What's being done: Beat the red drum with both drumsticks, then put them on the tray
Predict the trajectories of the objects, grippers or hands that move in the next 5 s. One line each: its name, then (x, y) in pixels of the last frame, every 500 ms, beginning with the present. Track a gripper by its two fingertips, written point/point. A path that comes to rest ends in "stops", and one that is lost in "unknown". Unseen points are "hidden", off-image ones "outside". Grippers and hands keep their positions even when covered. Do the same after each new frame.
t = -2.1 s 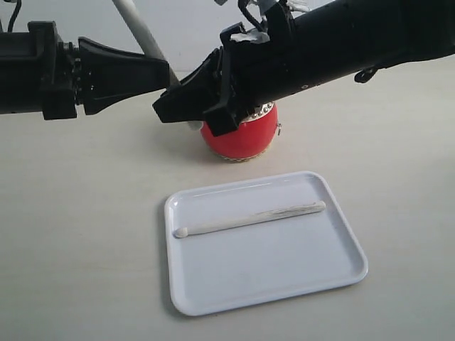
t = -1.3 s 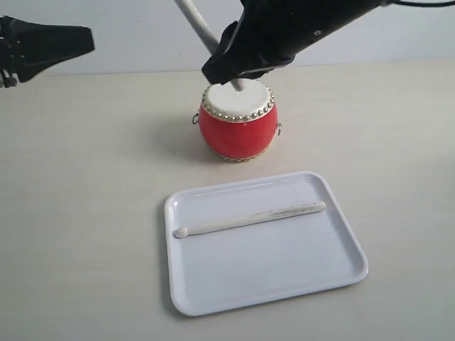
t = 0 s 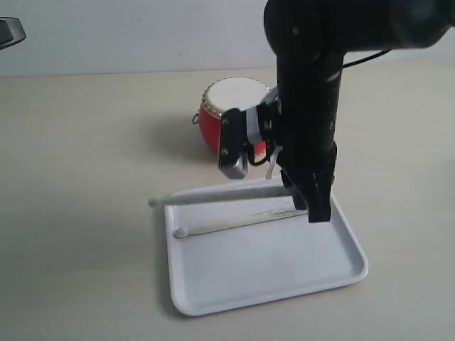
white wooden drumstick: (239, 195) (283, 243) (264, 248) (249, 252) (248, 258) (251, 272) (250, 283) (251, 286) stops
white rectangular tray: (262, 242) (262, 242) (258, 244) (254, 245) (252, 245) stops
robot's left gripper: (26, 29)/(26, 29) (29, 24)/(29, 24) (30, 22)/(30, 22) (30, 21)/(30, 21) (30, 22)/(30, 22) (31, 23)/(31, 23) (31, 24)/(32, 24) (38, 62)/(38, 62) (8, 65)/(8, 65) (85, 85)/(85, 85) (128, 97)/(128, 97)
robot's right gripper: (305, 209)/(303, 199) (347, 248)/(343, 237) (324, 258)/(320, 247) (312, 256)/(309, 245) (311, 263)/(308, 252) (318, 277)/(315, 267) (315, 264)/(311, 231) (250, 187)/(250, 186) (238, 190)/(238, 189) (257, 54)/(257, 54) (277, 68)/(277, 68)

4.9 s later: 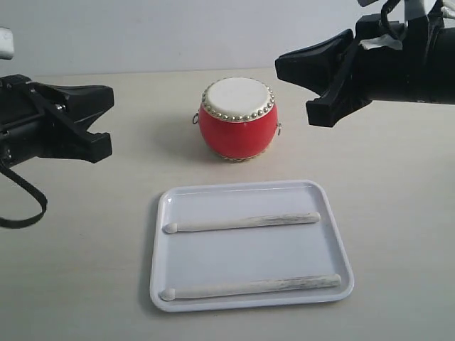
robot's left gripper: (112, 96)/(112, 96) (130, 104)/(130, 104) (111, 114)/(112, 114) outside outside outside outside outside stops
robot's right gripper: (275, 68)/(275, 68) (277, 67)/(277, 67) (277, 67)/(277, 67) (277, 67)/(277, 67) (277, 67)/(277, 67) (277, 67)/(277, 67) (277, 67)/(277, 67) (277, 67)/(277, 67) (277, 67)/(277, 67) (291, 68)/(291, 68) (334, 41)/(335, 40)

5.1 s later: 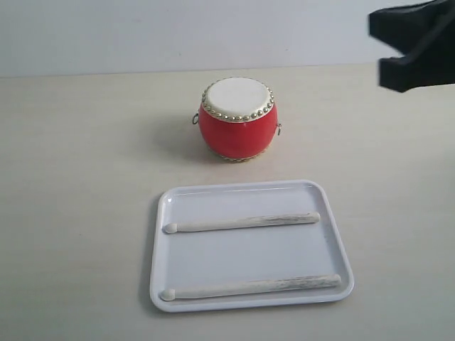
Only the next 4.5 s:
robot's right gripper: (379, 14)/(379, 14) outside outside outside outside outside stops

